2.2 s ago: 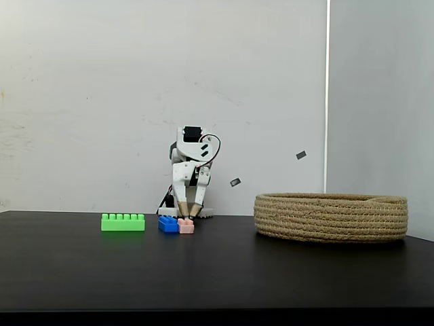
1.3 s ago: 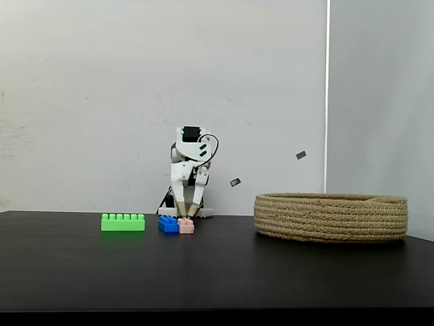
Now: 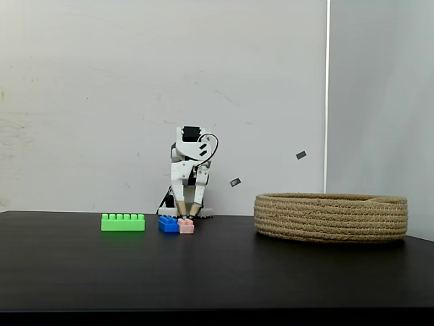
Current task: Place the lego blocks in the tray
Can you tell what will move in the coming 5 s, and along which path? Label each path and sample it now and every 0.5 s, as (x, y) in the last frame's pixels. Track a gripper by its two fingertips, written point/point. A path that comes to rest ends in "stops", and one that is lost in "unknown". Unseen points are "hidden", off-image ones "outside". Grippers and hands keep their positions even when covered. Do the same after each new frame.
blue lego block: (168, 224) (168, 224) (168, 224) (168, 224) (168, 224) (168, 224) (168, 224) (168, 224) (168, 224) (168, 208) (167, 188)
gripper: (185, 220)/(187, 220) (181, 206)/(213, 207) (170, 198)/(209, 201) (157, 198)/(197, 204) (147, 206)/(189, 214) (143, 214)/(185, 222) (141, 218)/(183, 225) (149, 224)/(190, 230) (149, 228)/(186, 234) (153, 235)/(172, 237) (156, 227)/(166, 228)

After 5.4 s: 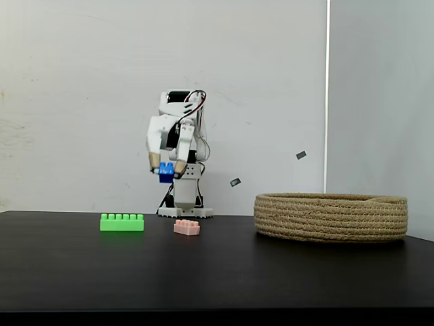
pink lego block: (186, 228) (186, 228) (186, 228) (186, 228) (186, 228) (186, 228) (182, 228) (183, 208) hidden hidden hidden
gripper: (163, 164)/(174, 166) (265, 127)/(275, 126) (254, 158)/(297, 154) (166, 180)/(211, 186) (159, 211)/(202, 220) (169, 228)/(210, 235) (168, 234)/(197, 239) (173, 231)/(184, 232) (225, 133)/(236, 134) (273, 158)/(315, 154) (149, 136)/(195, 122)

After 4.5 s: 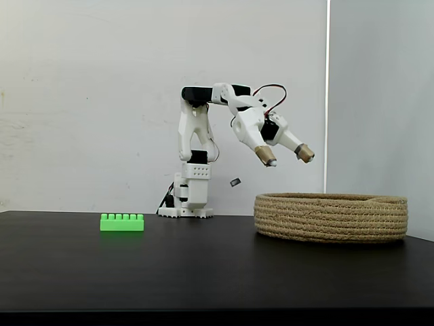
green lego block: (122, 223) (122, 223) (122, 223) (122, 223) (122, 223) (119, 222) (140, 189) (216, 157) (309, 200) hidden hidden
gripper: (273, 158)/(315, 154) (149, 136)/(195, 122) (100, 185)/(121, 174) (111, 210)/(125, 204) (119, 230)/(132, 229) (118, 240)/(126, 240) (122, 220)/(125, 219) (236, 132)/(246, 128) (292, 162)/(328, 151) (241, 143)/(267, 136) (196, 192)/(196, 192)

